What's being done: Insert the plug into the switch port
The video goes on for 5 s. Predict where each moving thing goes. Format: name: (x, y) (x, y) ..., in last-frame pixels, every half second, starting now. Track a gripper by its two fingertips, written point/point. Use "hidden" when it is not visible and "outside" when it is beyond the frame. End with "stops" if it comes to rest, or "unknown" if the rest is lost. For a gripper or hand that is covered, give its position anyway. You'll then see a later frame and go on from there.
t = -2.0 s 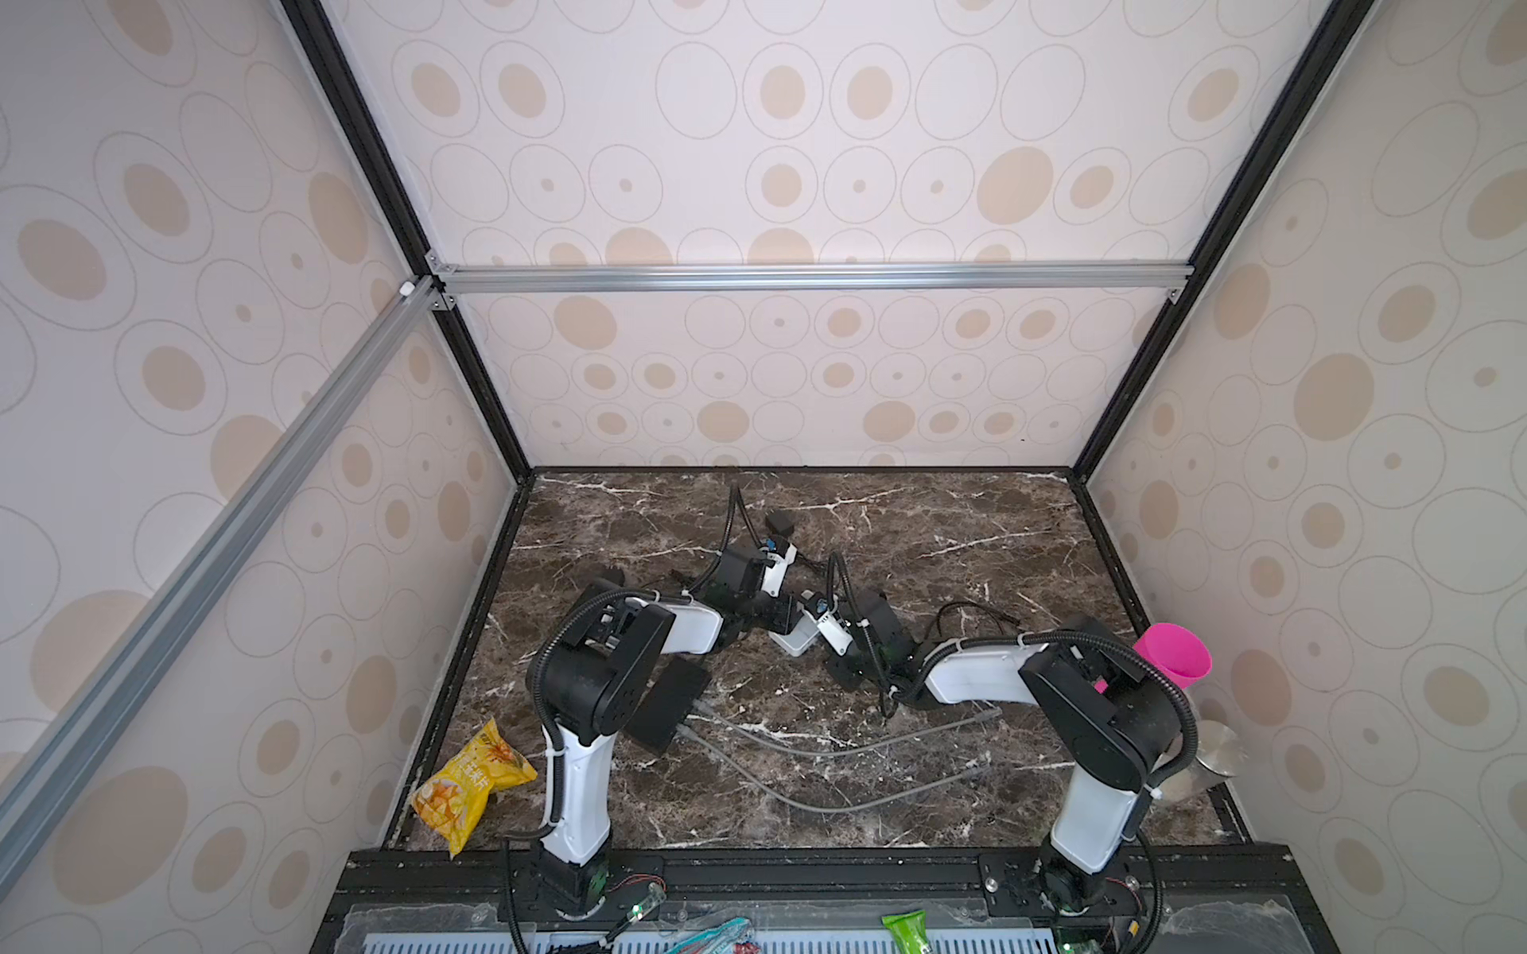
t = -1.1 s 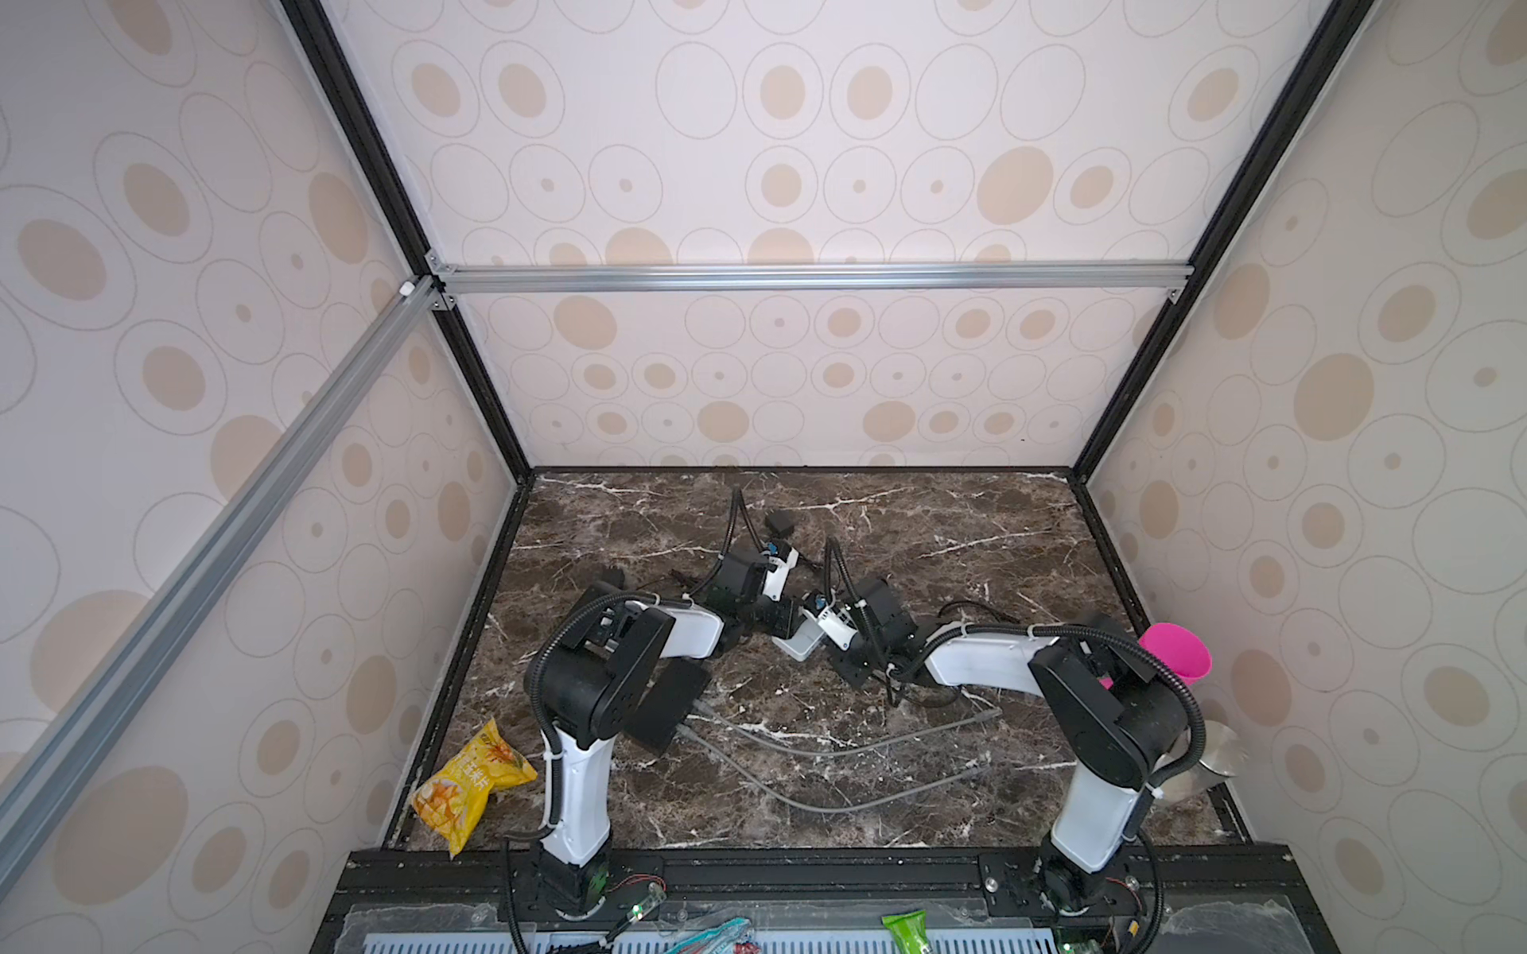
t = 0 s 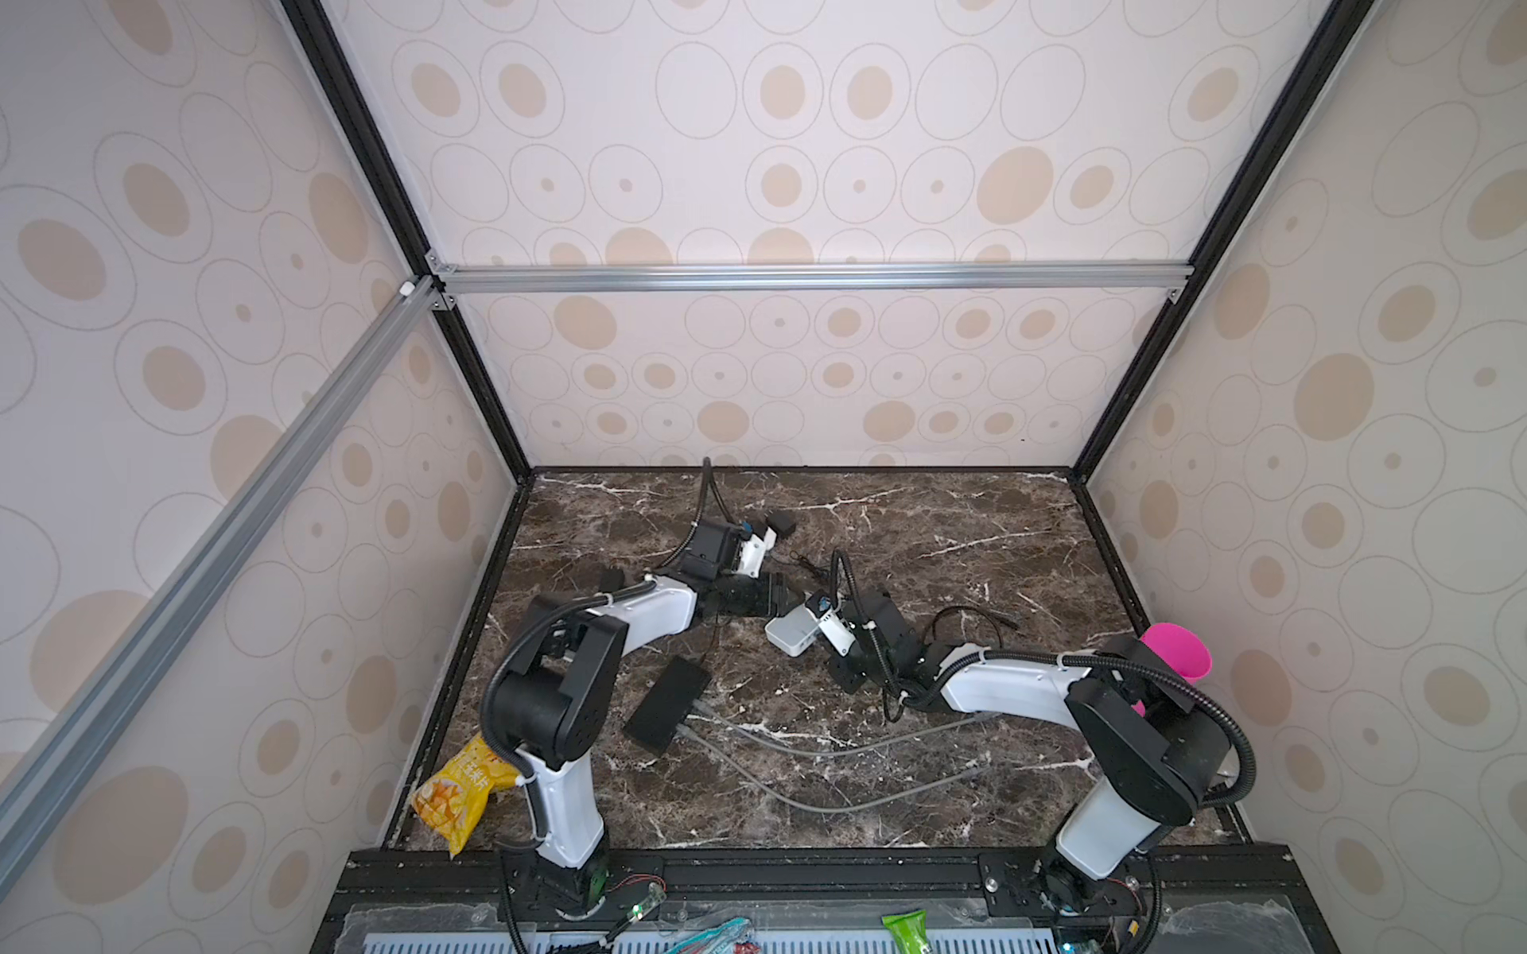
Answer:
robot's left gripper: (777, 594)/(800, 592) (722, 576)/(750, 577) (752, 628)/(793, 632) (784, 611)/(831, 629) (790, 613)/(832, 632) (795, 620)/(840, 639) (798, 622)/(841, 641) (800, 629)/(835, 646) (796, 625)/(829, 642) (789, 620)/(821, 637) (776, 605)/(811, 616)
robot's right gripper: (827, 644)/(829, 642) (819, 667)/(828, 656) (850, 654)/(864, 640) (858, 695)/(873, 680) (854, 707)/(868, 696) (854, 709)/(868, 699) (857, 713)/(871, 703) (862, 716)/(877, 705) (868, 712)/(871, 710) (865, 710)/(877, 702) (912, 631)/(928, 626)

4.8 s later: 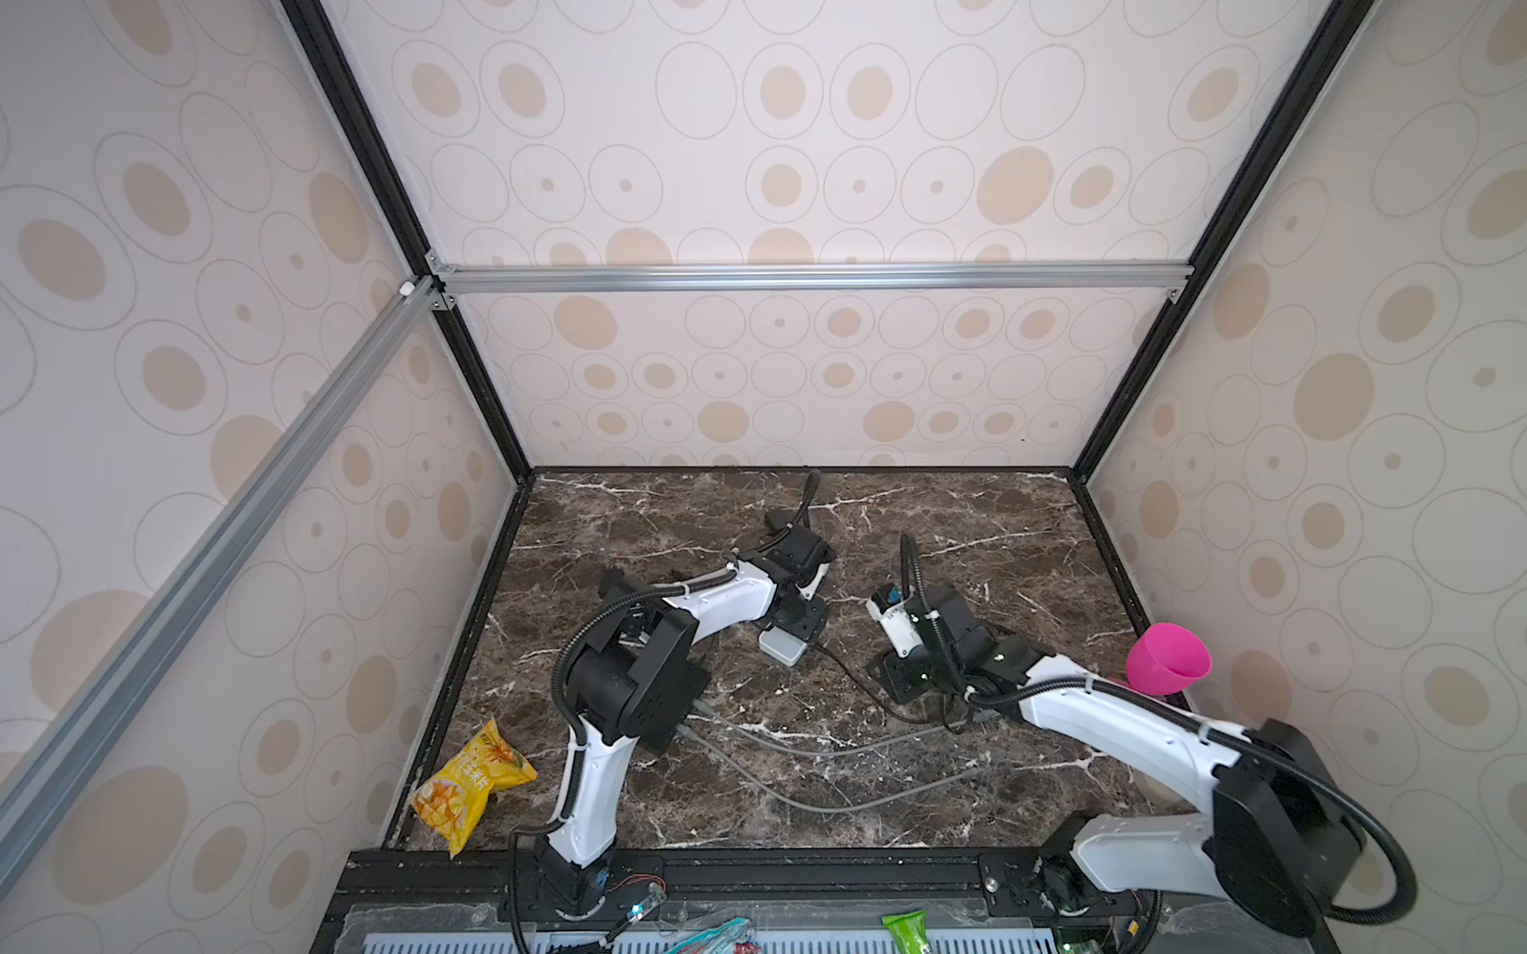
robot's left gripper: (783, 610)/(817, 625) (778, 601)/(818, 611) (767, 570)/(820, 582) (737, 628)/(775, 629) (764, 611)/(793, 611) (775, 624)/(798, 625) (776, 621)/(788, 621) (783, 618)/(785, 618) (783, 605)/(783, 605) (758, 573)/(759, 573) (669, 656)/(717, 643)
robot's right gripper: (871, 665)/(888, 656) (972, 639)/(987, 639) (1006, 652)/(1024, 654) (965, 685)/(985, 686) (948, 687)/(970, 687) (954, 683)/(976, 684) (951, 686)/(974, 687) (948, 687)/(971, 688) (945, 689)/(968, 689) (945, 687)/(967, 687) (935, 678)/(956, 678)

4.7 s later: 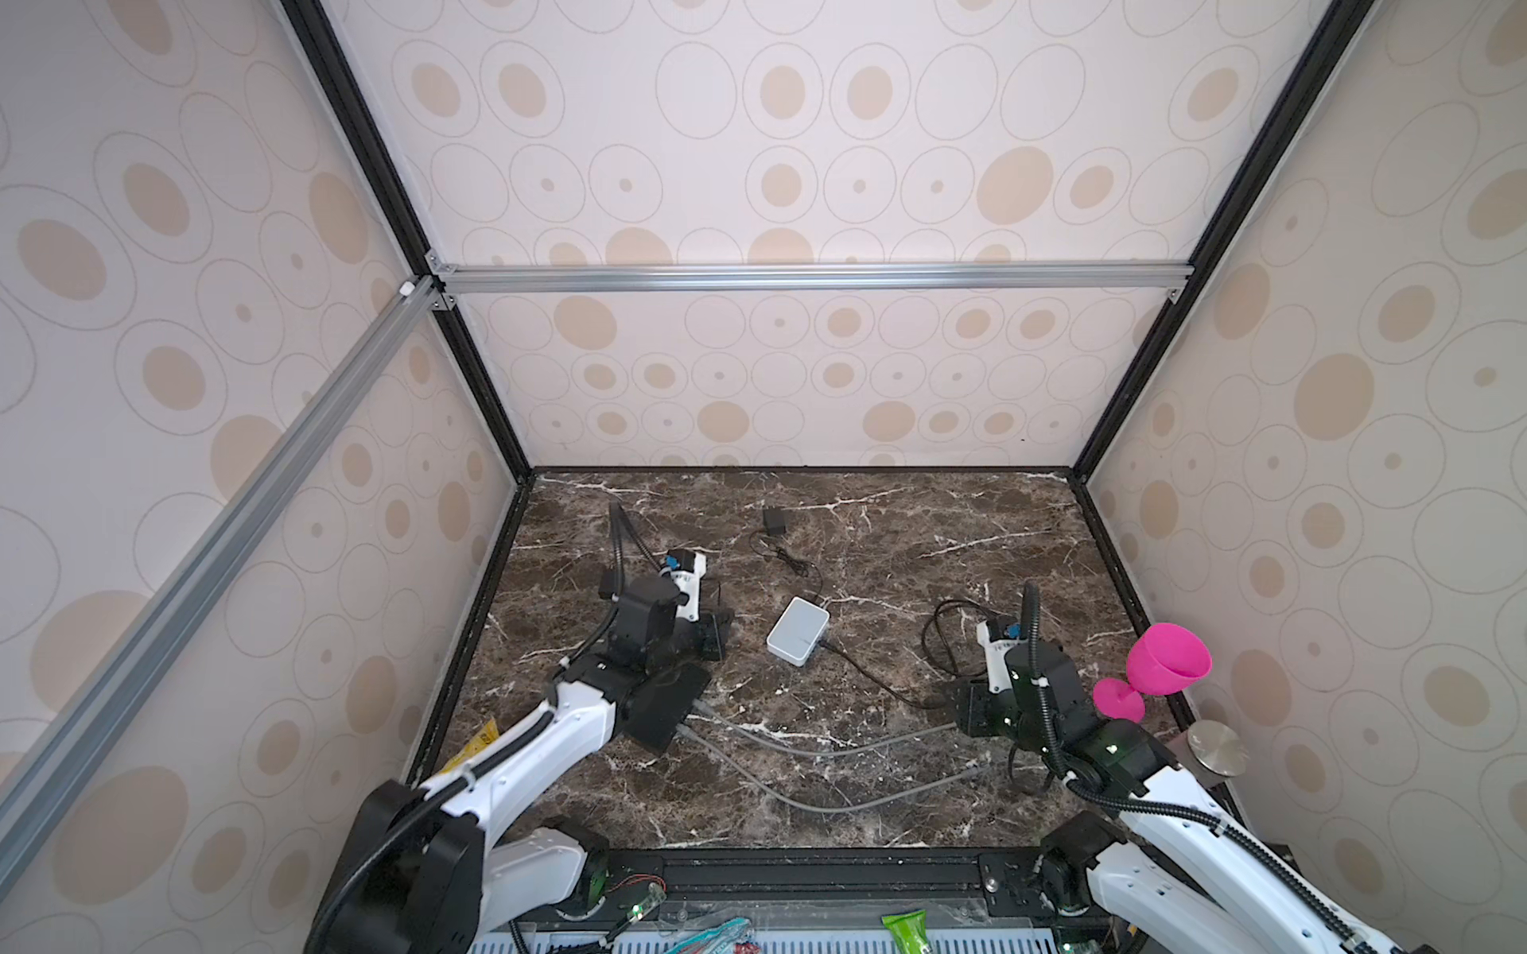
black network switch: (666, 704) (666, 704) (666, 704) (668, 704) (678, 690) (695, 672) stops
robot's left gripper: (731, 616)/(732, 616) (645, 673)/(696, 652) (632, 717)/(680, 680) (632, 741)/(677, 696) (647, 735)/(690, 692) (669, 716)/(710, 677) (663, 662)/(713, 635) (688, 631)/(743, 637) (705, 631)/(756, 650) (707, 630)/(747, 643) (705, 620)/(757, 632)
robot's right gripper: (946, 684)/(968, 684) (925, 675)/(944, 675) (909, 677)/(928, 678) (907, 677)/(927, 677) (908, 676)/(927, 676) (909, 674)/(928, 674) (903, 673)/(922, 673) (896, 674)/(915, 672) (897, 674)/(917, 671) (902, 669)/(921, 667) (941, 630)/(983, 626)

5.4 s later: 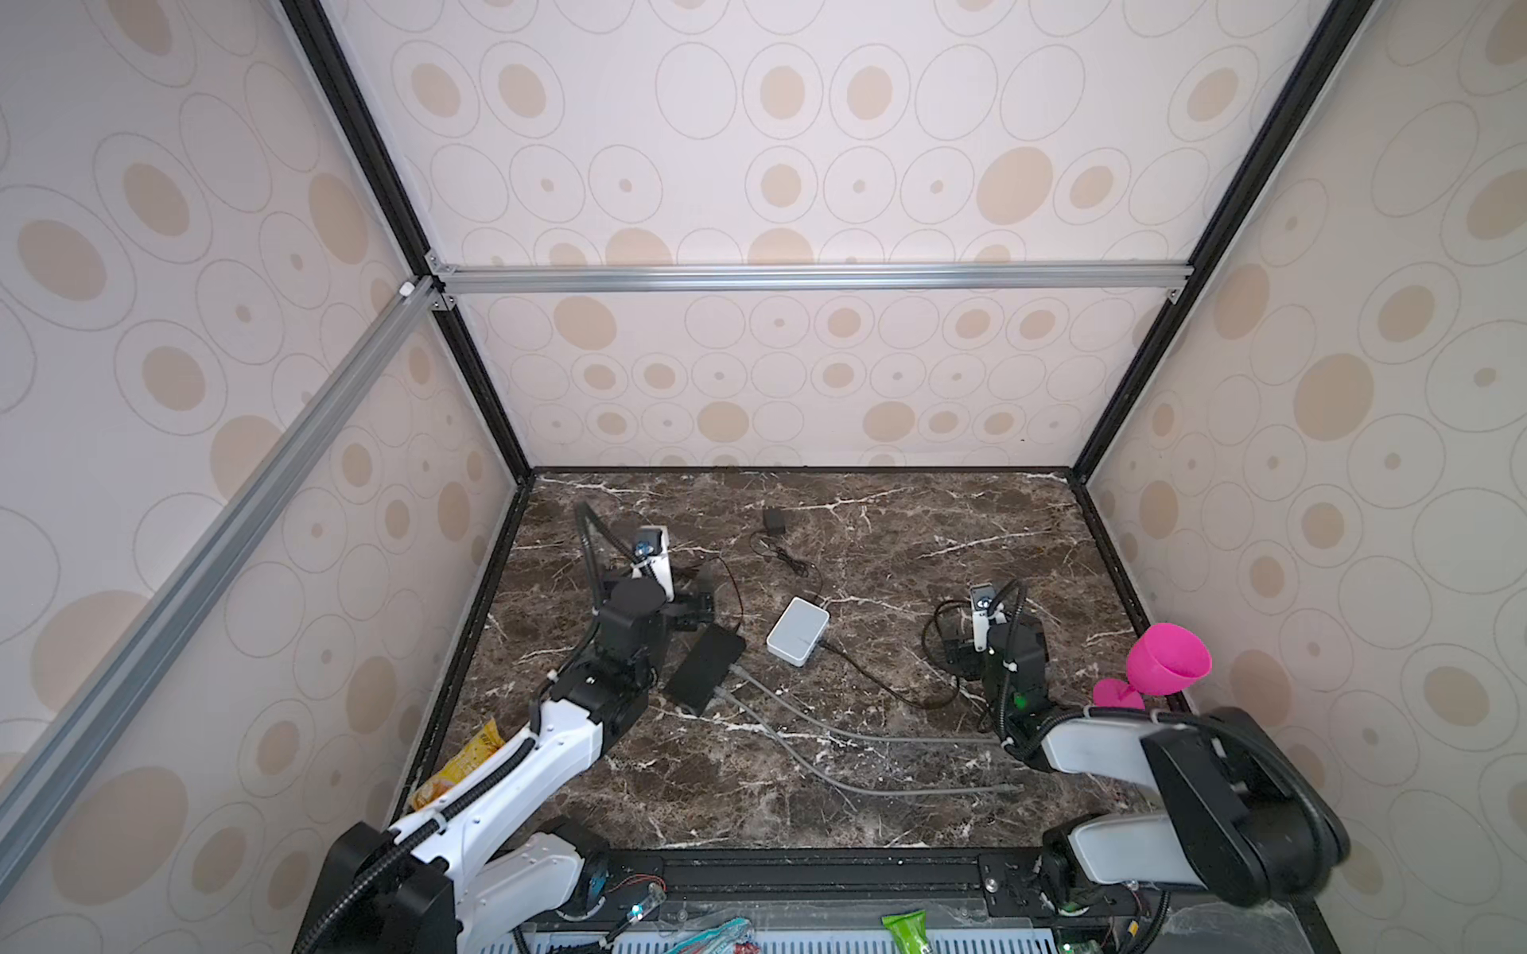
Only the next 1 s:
robot's left gripper: (644, 568)/(705, 567) (568, 618)/(634, 606) (560, 628)/(621, 616)
robot's right gripper: (956, 624)/(1015, 614) (974, 588)/(1034, 590) (978, 593)/(1036, 597)

